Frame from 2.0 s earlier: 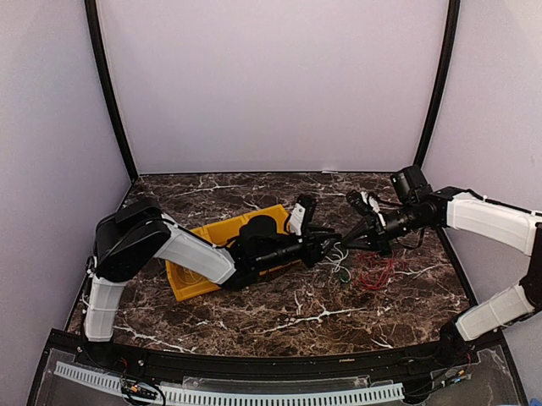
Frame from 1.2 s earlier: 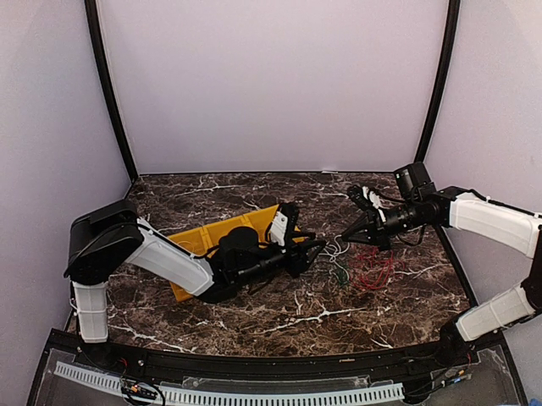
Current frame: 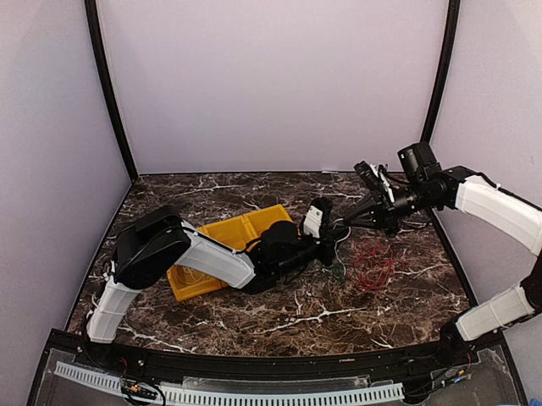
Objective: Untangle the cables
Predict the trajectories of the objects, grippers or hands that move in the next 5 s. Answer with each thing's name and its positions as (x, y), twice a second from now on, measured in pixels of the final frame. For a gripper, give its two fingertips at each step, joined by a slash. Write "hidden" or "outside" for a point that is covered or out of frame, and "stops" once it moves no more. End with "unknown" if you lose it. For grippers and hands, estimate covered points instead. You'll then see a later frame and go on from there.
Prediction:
white cable: (340, 246) (343, 220) (347, 211) (344, 237) (345, 243) (345, 246) (336, 250) (318, 249) (297, 236) (201, 136) (225, 166)
short dark cable: (338, 271) (338, 263) (340, 259) (338, 272) (338, 276) (338, 276) (338, 277) (335, 278) (322, 275) (316, 277) (316, 277)
long dark cable: (332, 276) (332, 269) (333, 265) (331, 276) (331, 278) (331, 278) (331, 278) (328, 280) (315, 281) (305, 286) (303, 287)
robot's left gripper: (344, 229)/(346, 230) (335, 242)/(335, 242) (327, 251)/(328, 251) (295, 244)/(306, 251) (311, 223)/(323, 236) (345, 230)/(354, 242) (340, 241)/(340, 241) (321, 248)/(321, 249) (305, 232)/(305, 232) (208, 136)/(208, 136) (224, 166)/(224, 166)
robot's right gripper: (344, 223)/(344, 222) (356, 182)/(356, 181) (366, 166)/(366, 165) (361, 201)/(361, 201) (357, 208)/(357, 208) (351, 214)/(351, 214) (349, 226)/(349, 210) (339, 270)/(340, 250) (318, 264)/(318, 263) (333, 260)/(333, 257) (344, 253)/(347, 243)

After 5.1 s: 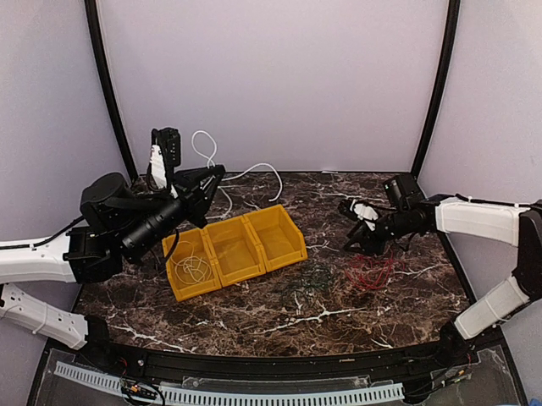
white cable: (232, 174) (207, 208) (191, 232) (175, 243) (182, 258) (188, 265) (191, 269) (191, 267) (191, 263) stops
robot's left gripper: (223, 168)/(223, 168) (203, 194)/(203, 194) (196, 232)/(196, 232) (168, 225)/(168, 225) (185, 238)/(185, 238) (195, 241)/(195, 241) (197, 259)/(197, 259) (180, 241)/(199, 241) (183, 233)/(196, 234) (268, 247)/(280, 254) (305, 251)/(314, 258)
robot's right gripper: (345, 248)/(349, 237) (350, 210)/(360, 189) (349, 238)/(357, 216) (350, 237)/(357, 215) (349, 238)/(357, 215) (349, 239)/(356, 217) (349, 243)/(356, 222) (349, 244)/(356, 222) (349, 245)/(356, 223) (348, 249)/(354, 228) (347, 253)/(352, 233)

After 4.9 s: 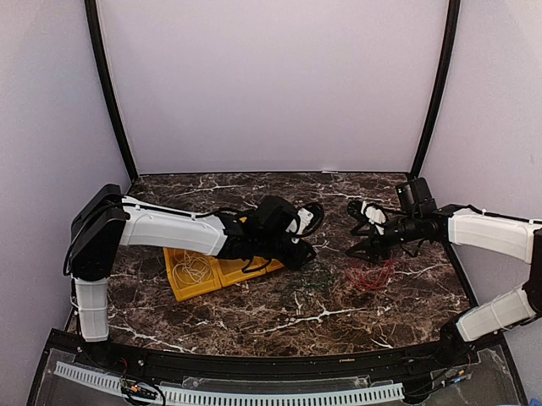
short dark cable: (316, 277) (316, 277) (316, 277) (316, 277) (316, 277) (315, 277) (321, 270) (322, 258) (304, 235) (272, 213) (237, 195)
robot's left gripper: (305, 250)/(314, 257) (310, 260)/(315, 265) (305, 261)/(313, 269) (301, 263)/(309, 274) (303, 261)/(309, 270) (311, 266)/(311, 266) (324, 240)/(324, 240) (326, 232)/(326, 232) (293, 194)/(294, 194) (236, 192)/(236, 192) (201, 158)/(201, 158)
robot's right gripper: (347, 253)/(352, 233) (347, 254)/(352, 233) (347, 254)/(352, 234) (347, 254)/(352, 234) (347, 256)/(352, 235) (345, 260)/(349, 239) (339, 264)/(340, 236) (334, 276)/(328, 252) (329, 269)/(329, 268) (334, 250)/(334, 244) (336, 251)/(338, 242)

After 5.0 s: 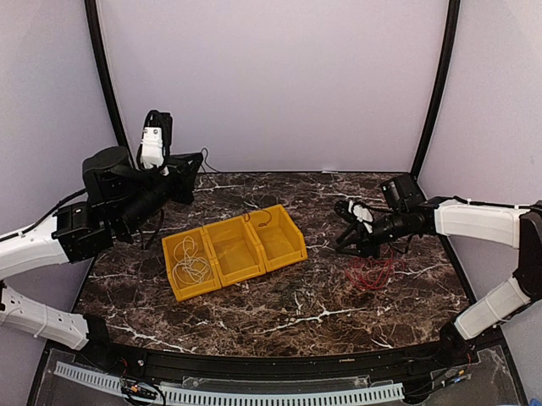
short dark cable: (235, 194) (213, 220) (230, 239) (235, 248) (239, 254) (237, 253) (236, 252) (236, 252) hidden (236, 252) (236, 252)
long dark cable: (297, 289) (297, 289) (297, 289) (297, 289) (297, 289) (297, 289) (297, 289) (297, 289) (297, 289) (297, 289) (269, 262)
robot's left gripper: (201, 157)/(201, 157) (210, 180)/(210, 180) (219, 199)/(219, 199) (229, 222)/(229, 222) (234, 240)/(234, 240) (231, 237)/(241, 239) (216, 210)/(231, 211) (273, 275)/(284, 286) (283, 300)/(293, 311) (289, 307)/(290, 308) (255, 268)/(255, 268)
robot's right gripper: (337, 251)/(338, 242) (337, 252)/(339, 242) (337, 252)/(339, 242) (338, 254)/(340, 243) (338, 255)/(340, 245) (338, 255)/(340, 245) (337, 262)/(339, 246) (332, 290)/(330, 272) (329, 294)/(328, 278) (326, 282)/(326, 282) (334, 264)/(334, 263)

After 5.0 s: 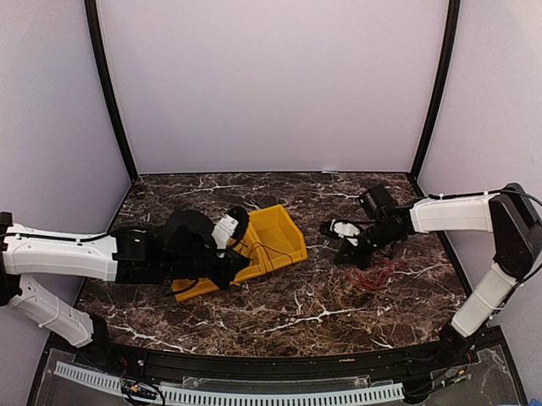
long dark cable: (267, 260) (231, 230) (189, 215) (215, 231) (255, 252) (279, 265) (285, 267) (277, 247) (257, 205) (227, 185) (222, 217)
robot's left gripper: (247, 261)/(247, 261) (159, 211)/(159, 211) (119, 165)/(119, 165) (188, 198)/(199, 202) (270, 244)/(285, 255) (296, 260)/(308, 272) (314, 265)/(320, 272) (301, 246)/(301, 246) (255, 179)/(255, 179) (209, 146)/(210, 146) (214, 186)/(214, 186)
robot's right gripper: (336, 262)/(336, 261) (343, 253)/(343, 252) (345, 252)/(346, 251) (340, 243)/(340, 242) (341, 238)/(341, 238) (346, 231)/(345, 231) (348, 230)/(348, 229) (349, 240)/(350, 226) stops

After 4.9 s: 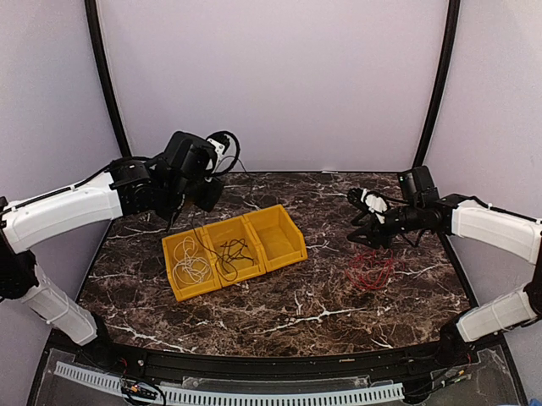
long dark cable: (221, 217) (227, 215) (225, 204) (231, 237) (237, 240) (243, 237) (243, 242) (237, 242) (235, 245) (236, 248) (236, 250)
robot's left gripper: (212, 181)/(212, 181) (213, 178)/(213, 178) (209, 164)/(210, 164) (218, 211)/(218, 211) (219, 239)/(219, 239) (242, 205)/(242, 205) (223, 240)/(224, 240) (211, 238)/(216, 240) (206, 223)/(224, 228) (233, 239)/(247, 245) (242, 243)/(242, 243)

